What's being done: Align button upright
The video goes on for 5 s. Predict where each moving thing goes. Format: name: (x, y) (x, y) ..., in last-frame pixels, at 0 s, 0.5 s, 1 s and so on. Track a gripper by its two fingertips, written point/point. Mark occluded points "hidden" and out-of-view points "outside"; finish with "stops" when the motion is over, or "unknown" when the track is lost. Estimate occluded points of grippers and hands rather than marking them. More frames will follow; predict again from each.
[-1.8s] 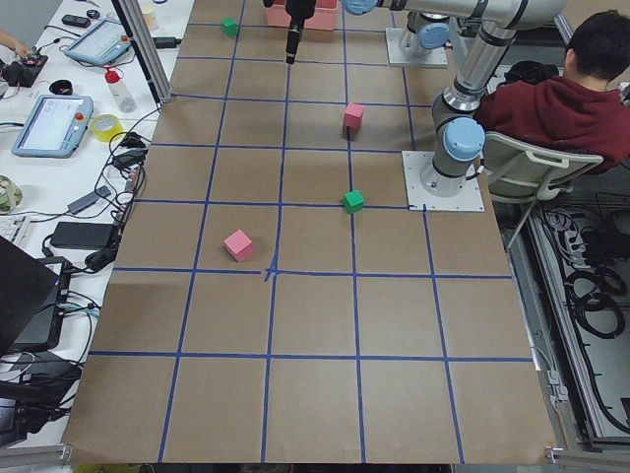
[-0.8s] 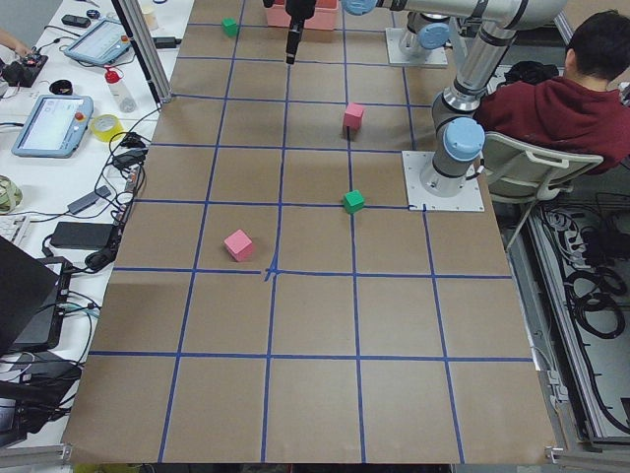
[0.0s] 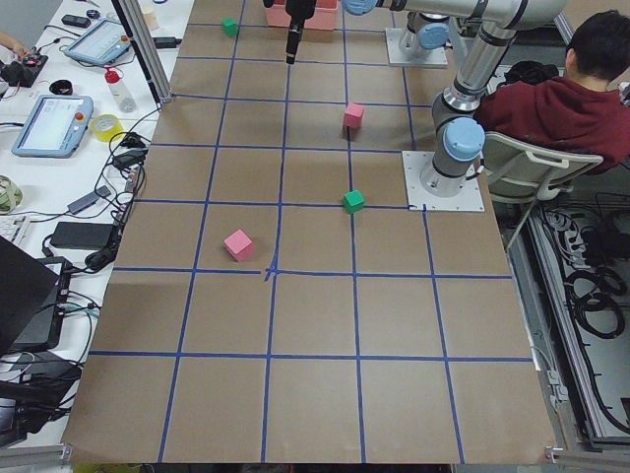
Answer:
robot's right gripper: outside outside outside outside outside outside outside outside outside (302, 2)/outside (304, 9)/outside

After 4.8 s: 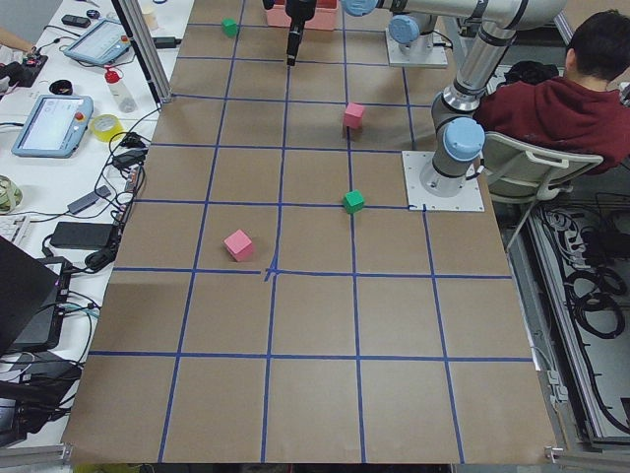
yellow and black push button: hidden hidden hidden hidden hidden hidden hidden hidden (253, 59) (255, 77) (257, 96)
robot's left gripper: (291, 66)/(295, 48) (293, 67)/(296, 48) (295, 67)/(299, 48) (296, 67)/(300, 49) (296, 67)/(300, 49) (296, 67)/(300, 49) (296, 67)/(300, 49) (295, 68)/(299, 49) (291, 73)/(294, 53) (291, 78)/(293, 58) (292, 81)/(293, 60)
robot's right gripper: (303, 6)/outside (305, 13)/(308, 4) (306, 19)/(309, 10) (307, 19)/(309, 14) (304, 3)/outside outside (279, 6)/(280, 2) (265, 43)/(265, 38) (258, 72)/(259, 67) (257, 95)/(257, 91) (261, 106)/(262, 101)

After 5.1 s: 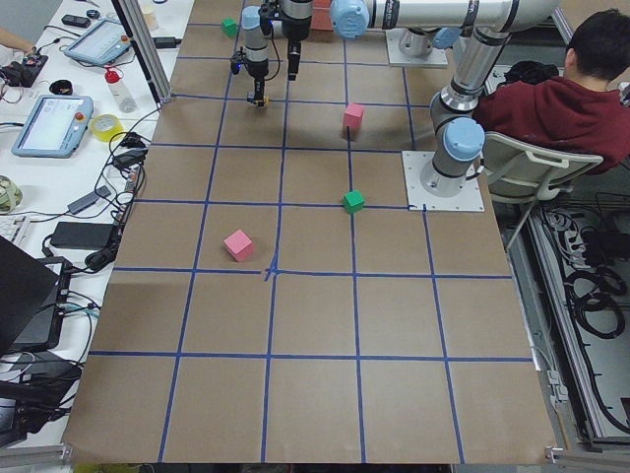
yellow and black push button: (258, 100) (259, 103) (259, 103) (259, 103) (259, 103) (259, 103) (259, 103) (259, 99) (259, 91) (259, 84) (267, 85)
robot's left gripper: (292, 81)/(292, 60) (291, 83)/(292, 63) (282, 86)/(285, 67) (279, 100)/(283, 82) (268, 107)/(271, 88) (259, 109)/(260, 90) (260, 113)/(262, 95) (260, 113)/(262, 100) (258, 106)/(259, 99) (259, 89)/(260, 83) (280, 82)/(279, 76)
robot's right gripper: (262, 106)/(263, 102) (263, 105)/(265, 94) (265, 75)/(266, 61) (278, 18)/(280, 5) outside outside outside stops

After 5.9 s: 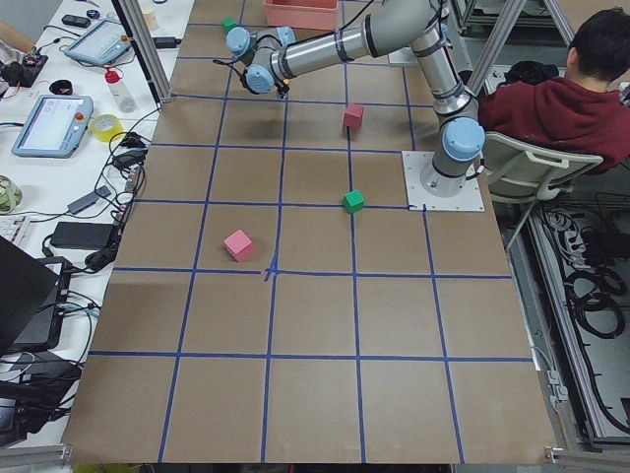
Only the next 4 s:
robot's left gripper: (286, 89)/(281, 84) (291, 92)/(285, 88) (291, 94)/(285, 89) (288, 98)/(277, 83) (282, 88)/(279, 69) (286, 60)/(290, 41) (288, 53)/(296, 34) (293, 54)/(299, 36) (301, 55)/(303, 37)

